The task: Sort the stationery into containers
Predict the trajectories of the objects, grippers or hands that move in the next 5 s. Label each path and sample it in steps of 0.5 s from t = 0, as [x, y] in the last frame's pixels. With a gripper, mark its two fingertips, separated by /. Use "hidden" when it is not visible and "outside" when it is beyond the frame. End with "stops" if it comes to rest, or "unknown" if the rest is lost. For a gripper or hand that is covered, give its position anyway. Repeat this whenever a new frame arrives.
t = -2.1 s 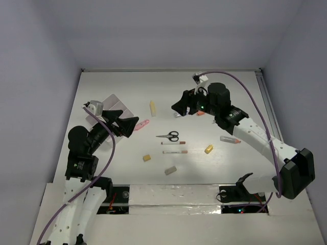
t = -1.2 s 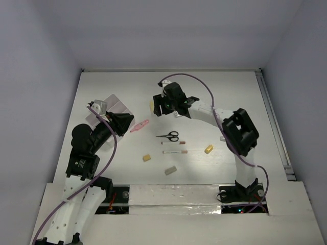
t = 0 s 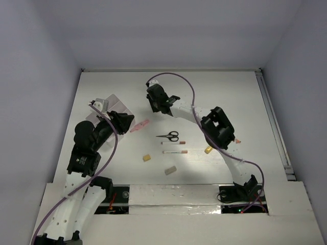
yellow highlighter: hidden hidden [141, 103] [138, 105] [134, 107] [136, 108] [139, 108] [143, 110] [146, 113] stops
robot's left gripper: [128, 113]/[133, 115] [128, 114]/[138, 116] [128, 113]/[139, 115] [129, 114]/[139, 115] [132, 115]/[137, 116] [137, 119]/[139, 119] [139, 116]/[141, 116] [143, 117]/[144, 118] [146, 120]/[147, 121] stops
robot's right gripper: [154, 106]/[157, 105] [147, 93]/[150, 92] [141, 104]/[143, 104] [133, 111]/[135, 111] [130, 111]/[132, 111] [136, 114]/[138, 114] [135, 118]/[142, 115] [137, 115]/[145, 111] [139, 105]/[142, 104] stops

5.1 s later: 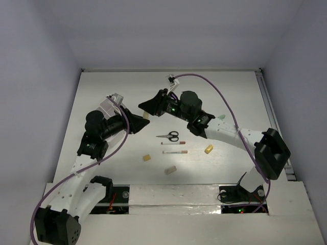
yellow highlighter: [146, 113] [144, 112] [140, 111] [139, 113] stops
yellow highlighter cap: [209, 149] [209, 149] [209, 149] [209, 149] [209, 149] [207, 148] [205, 148] hidden hidden hidden [206, 142]
robot's left gripper: [146, 118]/[149, 120] [146, 119]/[147, 120] [143, 119]/[145, 119] [138, 119]/[140, 120] [141, 123]/[143, 124] stops
robot's right gripper: [139, 105]/[141, 104] [136, 106]/[138, 105] [137, 113]/[149, 108] [190, 136]/[194, 136] [202, 145]/[218, 150] [196, 144]/[211, 148] [189, 132]/[202, 134] [188, 146]/[199, 148] [191, 150]/[203, 152] [195, 146]/[209, 149] [197, 140]/[210, 142]

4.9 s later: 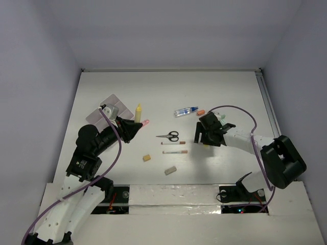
yellow highlighter cap: [206, 142] [206, 143] [199, 135] [163, 97] [145, 97] [138, 94] [137, 96] [136, 96] [136, 97] [136, 101] [136, 104]
robot's right gripper: [197, 141]/[210, 143] [202, 141]/[210, 142] [203, 139]/[206, 139] [161, 91]/[164, 92] [143, 92]/[146, 92] [136, 91]/[139, 91] [135, 93]/[138, 92] [135, 93]/[138, 92] [136, 93]/[139, 93] [134, 98]/[137, 98] [133, 102]/[135, 102]

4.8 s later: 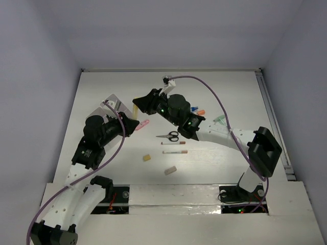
yellow highlighter: [135, 113] [134, 115] [134, 121] [134, 128] [133, 131] [132, 131] [130, 155] [128, 156] stops
yellow highlighter cap: [136, 103] [135, 105] [135, 112] [135, 120] [134, 123] [133, 121] [135, 115] [151, 125] [176, 137] [200, 146] [200, 146]
robot's left gripper: [136, 120]/[138, 121] [134, 122]/[136, 123] [134, 129]/[136, 130] [134, 136]/[136, 136] [133, 138]/[135, 139] [132, 136]/[135, 137] [123, 115]/[130, 117] [122, 113]/[129, 114] [123, 114]/[129, 115] stops
robot's right gripper: [133, 101]/[136, 100] [132, 104]/[134, 104] [132, 113]/[134, 112] [133, 120]/[135, 120] [132, 123]/[135, 123] [129, 121]/[132, 120] [134, 106]/[136, 106] [140, 114]/[142, 114] [182, 138]/[185, 138] [200, 143]/[203, 143] [184, 133]/[186, 133]

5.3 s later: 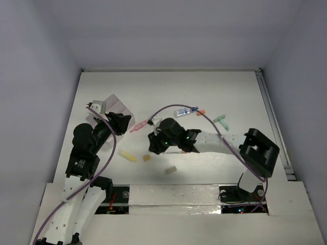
yellow highlighter: [127, 156] [127, 156] [127, 156] [131, 146] [138, 135] [142, 133] [145, 130] [143, 129] [141, 126] [142, 127] [143, 129]
robot's left gripper: [124, 114]/[130, 115] [116, 112]/[123, 112] [116, 111]/[122, 112] [116, 111]/[122, 112] [129, 114]/[137, 115] [136, 115]/[142, 116] [139, 116]/[142, 117] [138, 115]/[139, 115] [135, 114]/[136, 114] stops
robot's right gripper: [149, 150]/[153, 146] [129, 160]/[135, 149] [128, 162]/[130, 156] [132, 156]/[133, 153] [142, 136]/[144, 133] [144, 134]/[146, 130] [143, 132]/[146, 128] [143, 133]/[155, 119] [154, 133]/[157, 121] [146, 132]/[145, 123] [142, 131]/[141, 128]

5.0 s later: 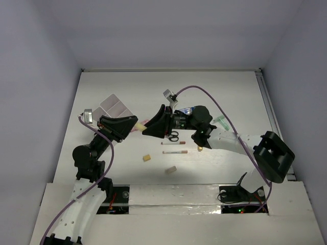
yellow highlighter: [142, 128] [150, 142] [157, 157] [154, 158] [151, 153] [148, 143] [145, 135] [142, 127] [140, 124] [138, 124] [136, 124]
robot's left gripper: [136, 116]/[136, 116] [137, 116]/[141, 119] [142, 140]/[148, 145] [148, 154]/[151, 160] [150, 161]/[151, 162] [149, 156]/[149, 157] [142, 132]/[143, 133] [141, 127]/[141, 128] [142, 128]/[142, 129] [142, 128]/[143, 129] [148, 134]/[150, 136]
robot's right gripper: [142, 131]/[141, 128] [144, 132]/[145, 131] [162, 158]/[162, 157] [156, 162]/[156, 161] [155, 160]/[154, 159] [152, 155]/[151, 147] [153, 138]/[157, 127] [145, 132]/[146, 124] [141, 127]/[141, 120] [137, 122]/[137, 121] [135, 127]/[135, 125]

